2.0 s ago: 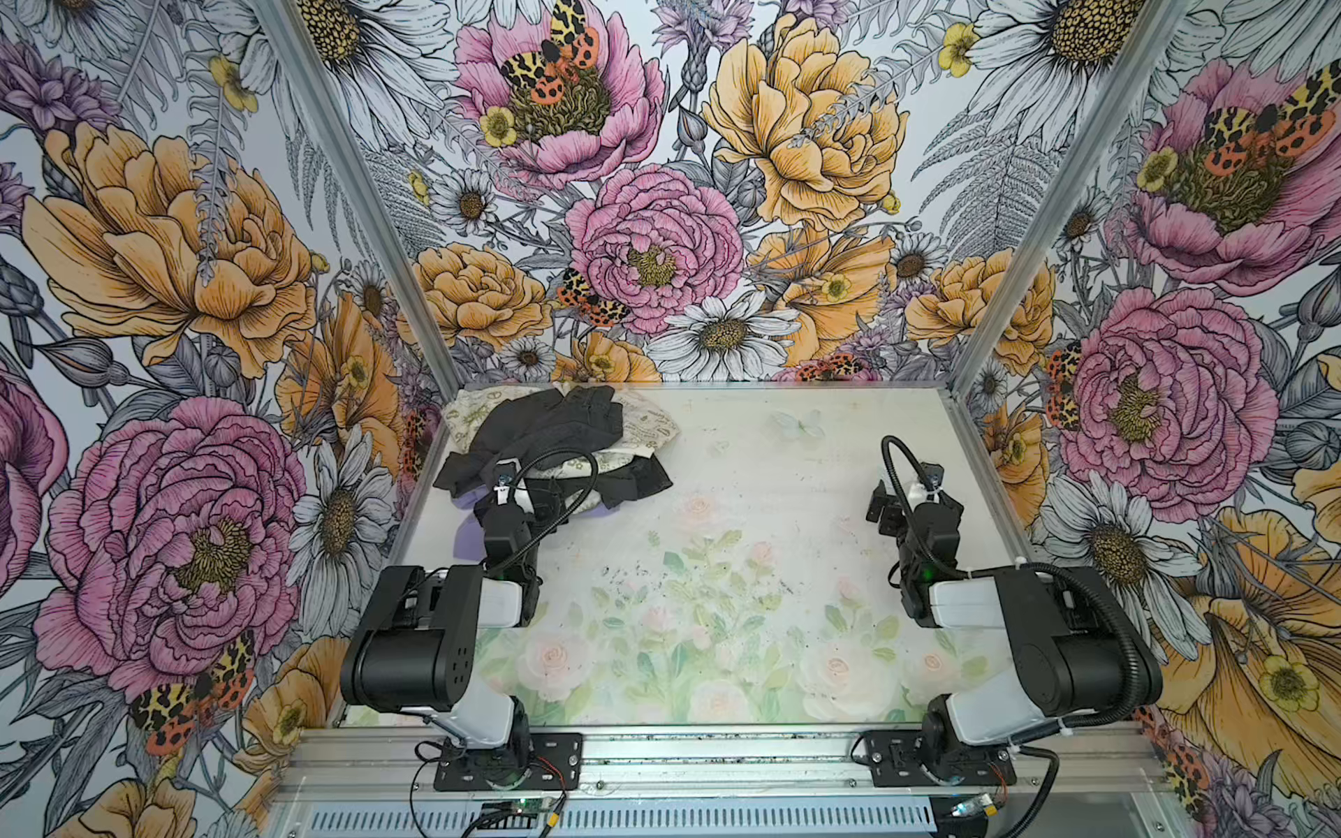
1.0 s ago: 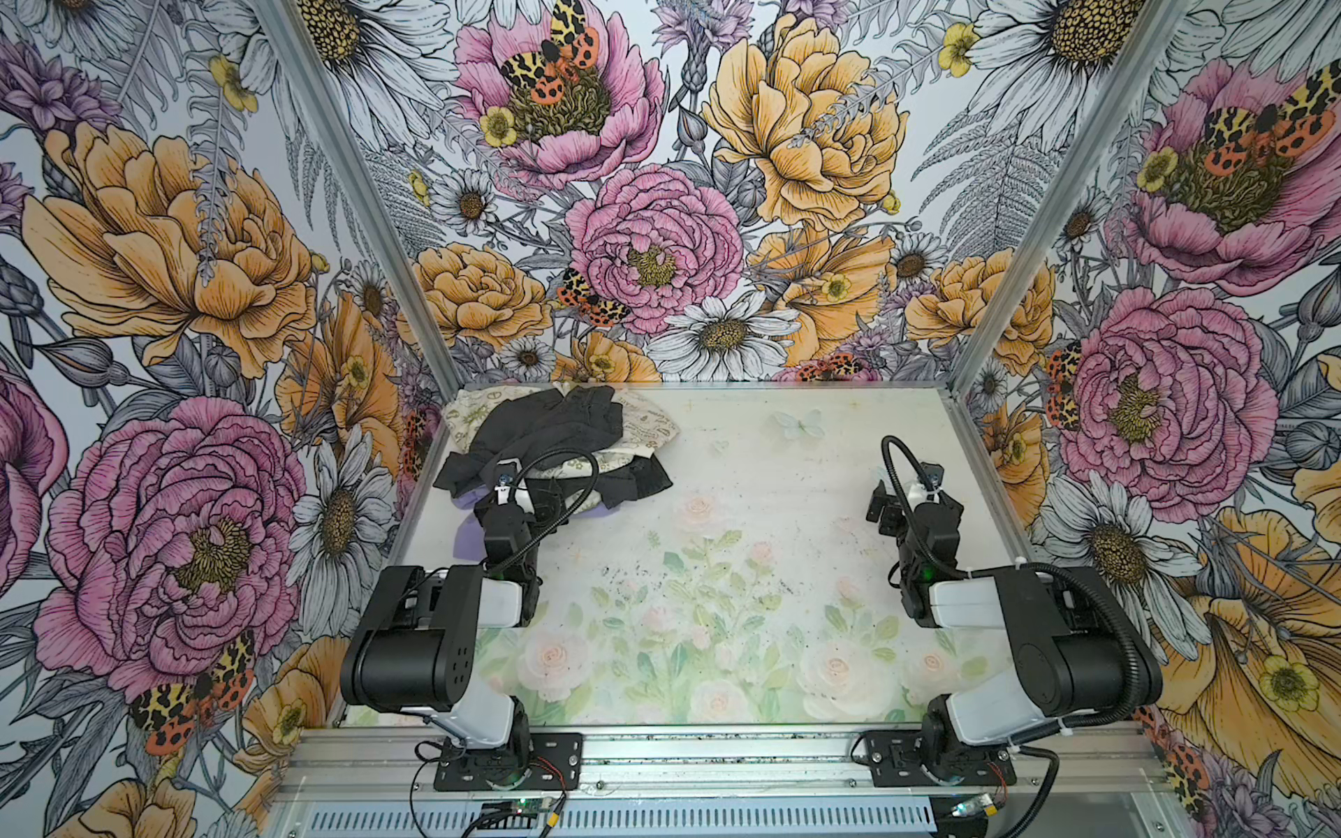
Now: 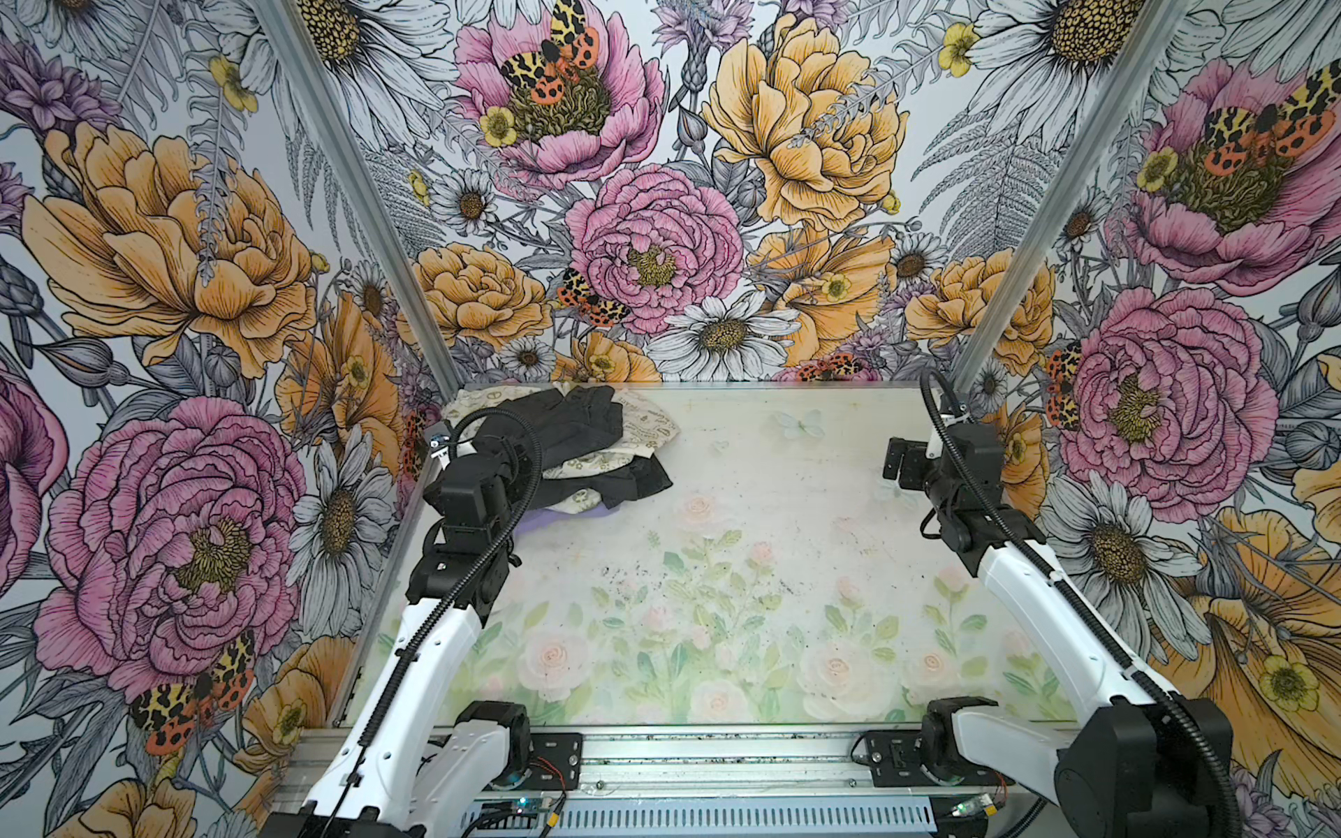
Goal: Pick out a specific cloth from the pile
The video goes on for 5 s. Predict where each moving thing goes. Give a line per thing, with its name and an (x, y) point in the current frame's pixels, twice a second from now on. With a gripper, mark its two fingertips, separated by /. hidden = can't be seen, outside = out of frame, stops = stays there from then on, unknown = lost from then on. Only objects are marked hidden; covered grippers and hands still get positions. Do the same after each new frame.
purple cloth: (515, 513) (515, 513) (515, 513) (515, 513) (515, 513) (515, 513) (515, 512) (513, 507) (503, 492) (482, 490) (475, 475)
robot's left gripper: (456, 471)/(513, 442) (454, 552)/(493, 506) (459, 577)/(490, 531) (451, 572)/(482, 531) (448, 563)/(477, 528) (463, 558)/(481, 536) (474, 543)/(475, 542) (452, 502)/(452, 502) (440, 467)/(441, 466) (423, 431)/(424, 430) (430, 385)/(431, 384)
robot's right gripper: (894, 441)/(955, 447) (833, 436)/(886, 434) (794, 438)/(844, 430) (784, 445)/(833, 434) (784, 443)/(833, 431) (781, 442)/(830, 430) (781, 440)/(830, 428) (779, 426)/(828, 414) (774, 423)/(821, 409) stops

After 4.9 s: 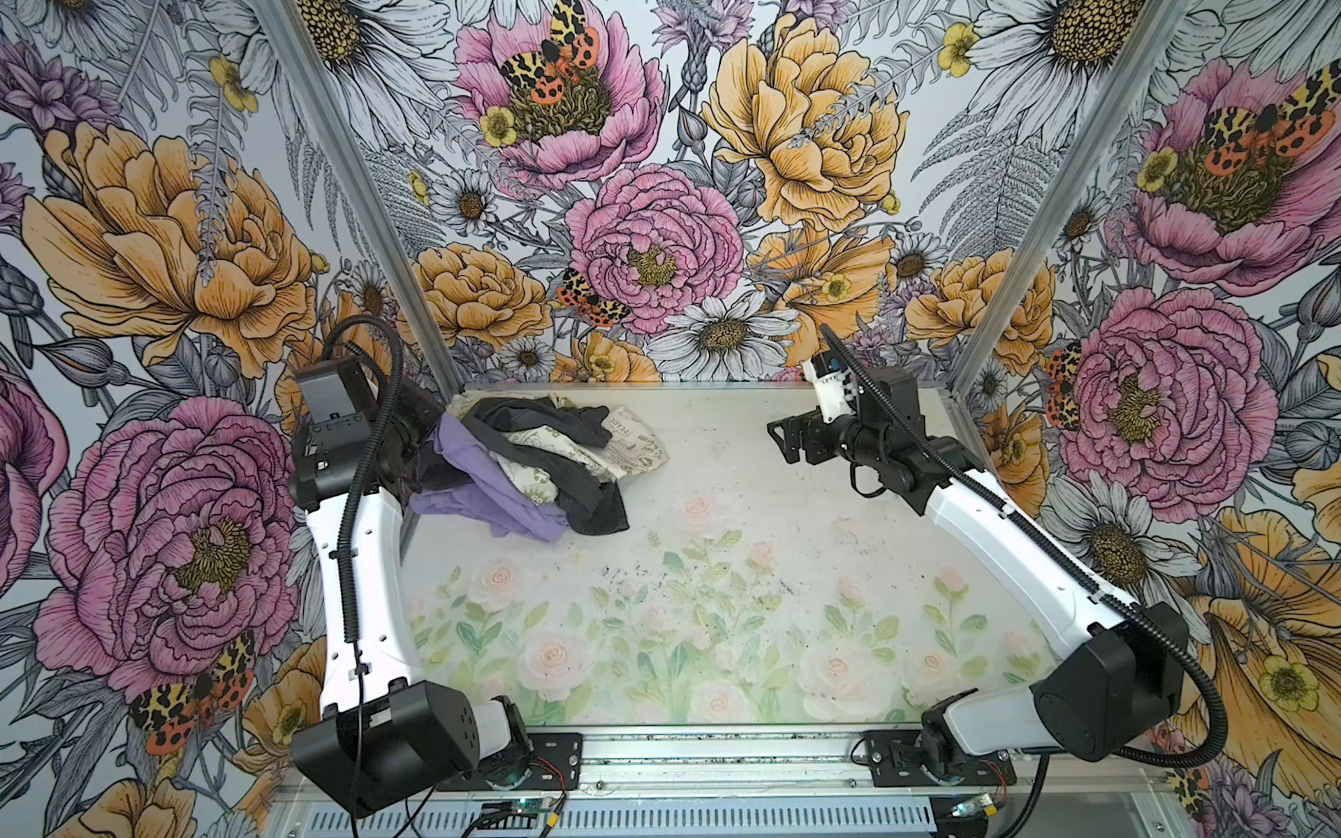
purple cloth: (478, 484) (468, 451) (487, 439) (525, 459) (544, 473) (545, 475) (549, 479) (568, 475) (575, 474) stops
robot's left gripper: (429, 402)/(429, 401) (421, 336)/(422, 335) (500, 300)/(501, 300) (599, 328)/(600, 327) (641, 362)/(642, 362) (645, 369)/(646, 369) (641, 369)/(653, 365) (544, 397)/(586, 375) (517, 486)/(549, 447) (526, 490)/(547, 453) (543, 460)/(544, 459)
robot's right gripper: (769, 427)/(816, 411) (765, 430)/(811, 414) (748, 431)/(793, 412) (702, 421)/(742, 396) (660, 409)/(696, 386) (638, 402)/(666, 386) (647, 393)/(648, 392) (674, 378)/(676, 378) (679, 384)/(681, 384) stops

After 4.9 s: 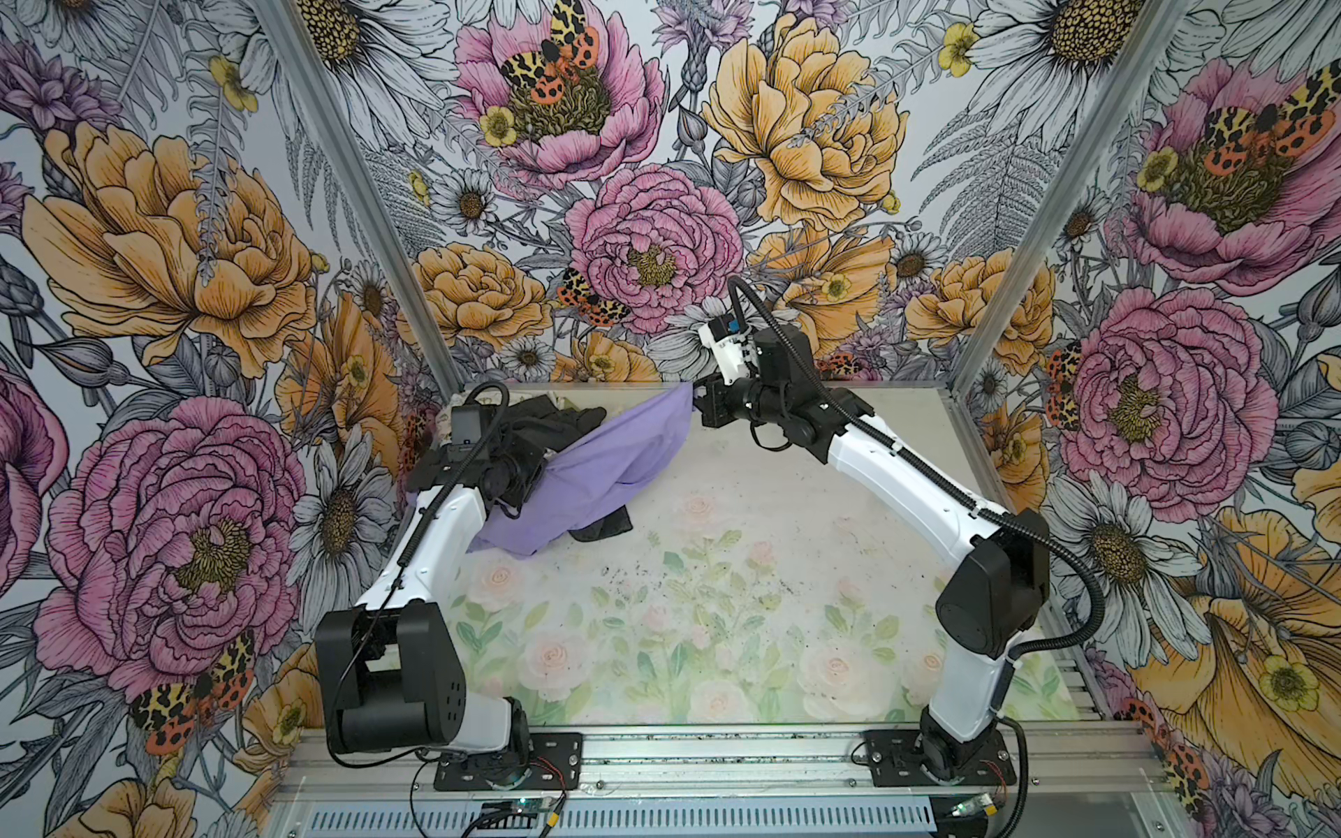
purple cloth: (580, 476) (573, 465) (559, 453) (574, 425) (637, 392) (734, 371) (804, 398) (830, 430) (876, 425) (921, 419) (882, 434)
robot's left gripper: (544, 463)/(545, 461) (532, 437)/(533, 436) (517, 383)/(518, 381) (553, 321)/(554, 320) (629, 274)/(631, 273) (749, 251)/(751, 251) (813, 314)/(815, 313) (765, 402)/(803, 388) (710, 382)/(758, 371) (706, 384)/(755, 374) (698, 382)/(747, 373)
robot's right gripper: (685, 390)/(687, 389) (693, 385)/(695, 385) (703, 379)/(704, 379) (732, 355)/(733, 355) (769, 336)/(771, 335) (820, 326)/(822, 326) (880, 328)/(882, 328) (906, 336)/(908, 336) (998, 289)/(1001, 290) (1061, 250)/(1064, 251) (891, 302)/(893, 302)

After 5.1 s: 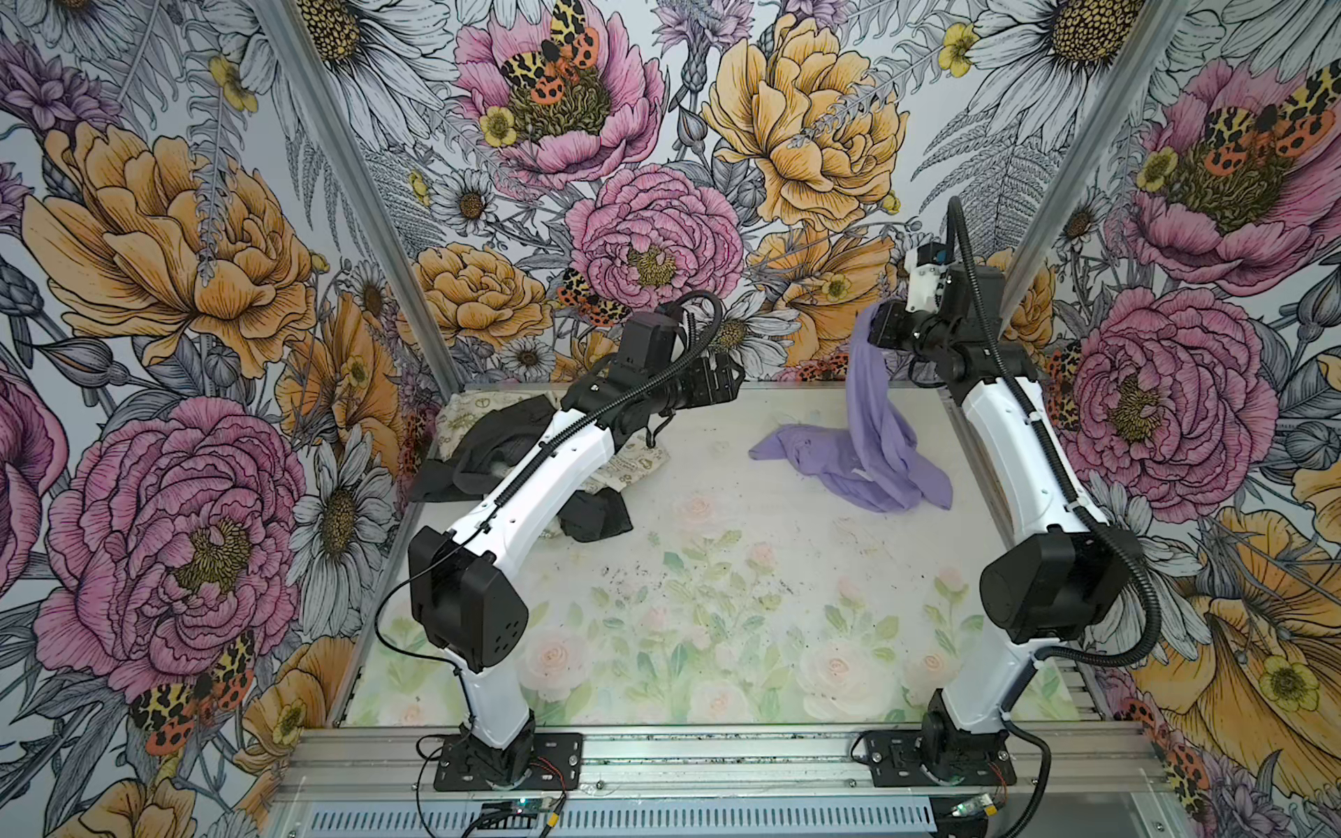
robot's left gripper: (694, 383)/(743, 373) (688, 383)/(738, 373) (675, 388)/(725, 378) (643, 395)/(694, 383) (563, 424)/(619, 412) (487, 498)/(544, 481) (483, 518)/(536, 500) (496, 492)/(548, 478) stops
robot's right gripper: (872, 311)/(874, 311) (876, 401)/(878, 401) (929, 454)/(935, 456) (948, 458)/(986, 472) (945, 405)/(992, 422) (903, 469)/(958, 483) (892, 478)/(945, 489) (883, 479)/(936, 488) (878, 496)/(931, 503) (880, 482)/(933, 489) (880, 482)/(933, 489)

